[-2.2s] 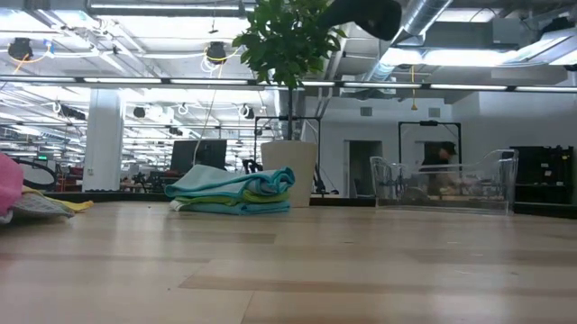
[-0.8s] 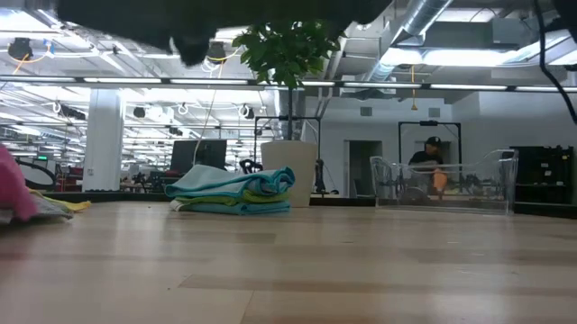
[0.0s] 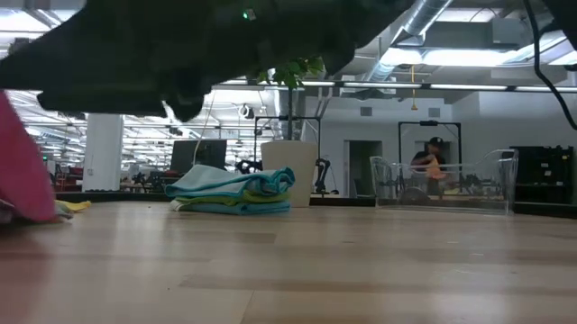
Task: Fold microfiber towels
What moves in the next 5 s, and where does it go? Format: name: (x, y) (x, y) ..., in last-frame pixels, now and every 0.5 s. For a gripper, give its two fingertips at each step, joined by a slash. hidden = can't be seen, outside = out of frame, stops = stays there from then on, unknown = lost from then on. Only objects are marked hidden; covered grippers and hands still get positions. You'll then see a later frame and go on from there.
pink microfiber towel: (14, 167) (19, 155) (41, 126) (143, 91) (304, 91) (355, 84) (510, 114) (455, 119) (407, 116) (379, 112) (378, 111)
robot's left gripper: outside outside outside outside outside outside outside outside (328, 53)/(359, 9) (326, 67)/(356, 36) (338, 129)/(372, 106)
robot's right gripper: outside/(43, 96) (12, 153)/(61, 157) (83, 179)/(84, 179) (288, 54)/(288, 54) (393, 24)/(393, 24) outside outside outside outside outside outside

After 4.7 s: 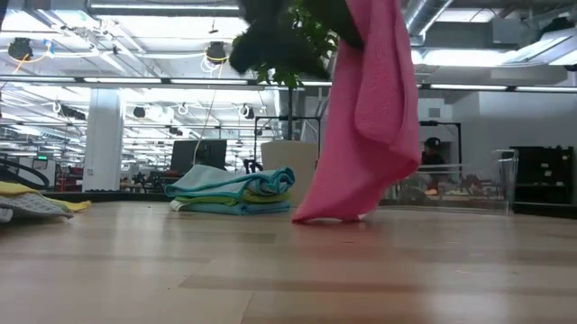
pink microfiber towel: (371, 112) (382, 111) (382, 110) (375, 109) (373, 107) (374, 105) (369, 96) (364, 88) (364, 86) (370, 90) (366, 90)
robot's left gripper: (330, 77)/(360, 50) (348, 117)/(383, 87) (365, 98)/(403, 42) (366, 81)/(405, 34) (373, 70)/(409, 36) (372, 79)/(407, 46) (374, 80)/(408, 47) (369, 88)/(402, 56) (371, 86)/(405, 50) (388, 65)/(408, 42) (398, 56)/(399, 55)

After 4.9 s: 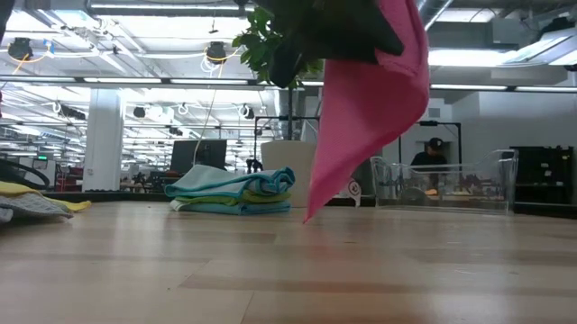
pink microfiber towel: (371, 90) (342, 92) (312, 93) (287, 105) (281, 156) (283, 178) (287, 164) (287, 165) (287, 171) (291, 189) (293, 204)
robot's left gripper: (395, 60)/(400, 54) (337, 15)/(337, 15) outside outside outside (139, 88)/(139, 88) (136, 92)/(136, 92) (137, 83)/(137, 83) (128, 93)/(128, 93) (101, 140)/(101, 140) (105, 137)/(105, 136)
robot's right gripper: outside outside outside outside outside (406, 70)/(406, 71) (415, 59)/(415, 60) (419, 109)/(419, 109) (445, 97)/(444, 97) (464, 139)/(464, 139) (481, 188)/(479, 187)

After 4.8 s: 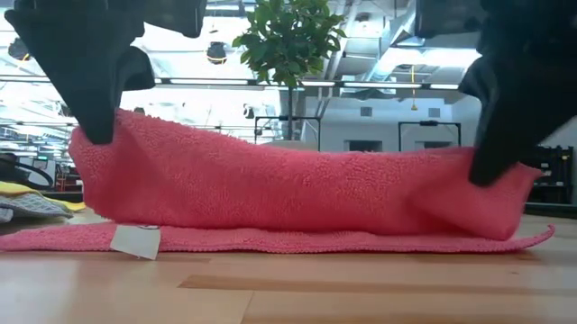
pink microfiber towel: (293, 200) (292, 209) (291, 219) (290, 229) (290, 229) (290, 229) (291, 229) (303, 229) (329, 227) (343, 220) (347, 207)
robot's left gripper: (104, 144)/(104, 144) (105, 136)/(105, 136) (62, 134)/(18, 103) (127, 143)/(114, 122) (181, 90)/(197, 53) (180, 151)/(180, 128) (168, 188)/(169, 178) (176, 199)/(177, 193) (214, 154)/(227, 132) (230, 200)/(245, 184) (242, 230)/(254, 221)
robot's right gripper: (478, 182)/(476, 181) (490, 199)/(488, 198) (517, 207)/(505, 202) outside (469, 74)/(462, 96) (459, 177)/(433, 181) (430, 215)/(408, 211) (433, 229)/(420, 226) (456, 212)/(453, 211) (428, 171)/(426, 172) (372, 132)/(371, 133)

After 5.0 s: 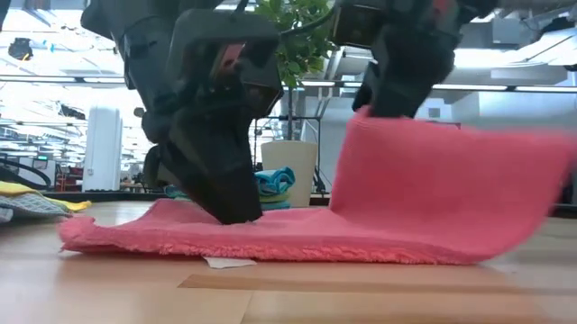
pink microfiber towel: (347, 207) (312, 209) (278, 211) (267, 209) (293, 200) (278, 198) (269, 200) (251, 203) (244, 210) (238, 218) (236, 220)
robot's left gripper: (242, 230)/(254, 221) (247, 198)/(257, 188) (176, 165)/(176, 165) (187, 215)/(187, 215) (263, 230)/(263, 230) (254, 155)/(254, 155) (183, 165)/(183, 165) (171, 196)/(171, 196) (176, 188)/(176, 188) (165, 132)/(165, 132) (106, 133)/(106, 133)
robot's right gripper: (372, 132)/(371, 133) (330, 115)/(330, 117) (306, 112)/(306, 114) (287, 119)/(287, 121) (282, 111)/(282, 113) (273, 110)/(274, 112) (260, 119)/(260, 122) (236, 109)/(237, 113) (223, 113)/(228, 131) (215, 85)/(225, 126) (293, 138)/(293, 164)

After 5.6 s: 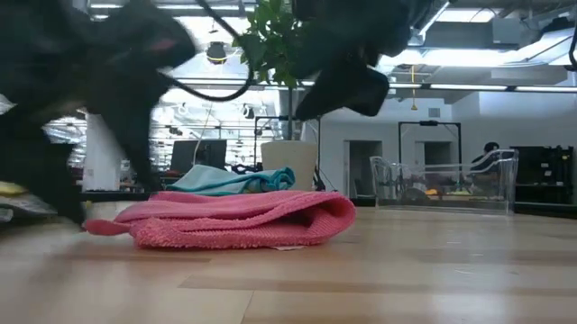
pink microfiber towel: (236, 220) (238, 220) (238, 220) (241, 221) (245, 223) (241, 214) (240, 205) (242, 216) (242, 214) (243, 221) (244, 227)
robot's left gripper: (93, 228)/(153, 197) (115, 208)/(175, 169) (95, 233)/(156, 200) (120, 249)/(180, 214) (133, 244)/(141, 239) (182, 152)/(184, 151) (203, 145)/(204, 145) (200, 185)/(200, 184) (215, 177)/(225, 167) (179, 170)/(224, 113) (191, 89)/(246, 12)
robot's right gripper: (295, 78)/(300, 119) (300, 73)/(303, 115) (301, 73)/(302, 115) (303, 75)/(304, 116) (303, 76)/(304, 116) (302, 76)/(304, 117) (309, 73)/(312, 118) (298, 101)/(309, 130) (294, 172)/(307, 185) (312, 210)/(322, 215) (316, 165)/(326, 180)

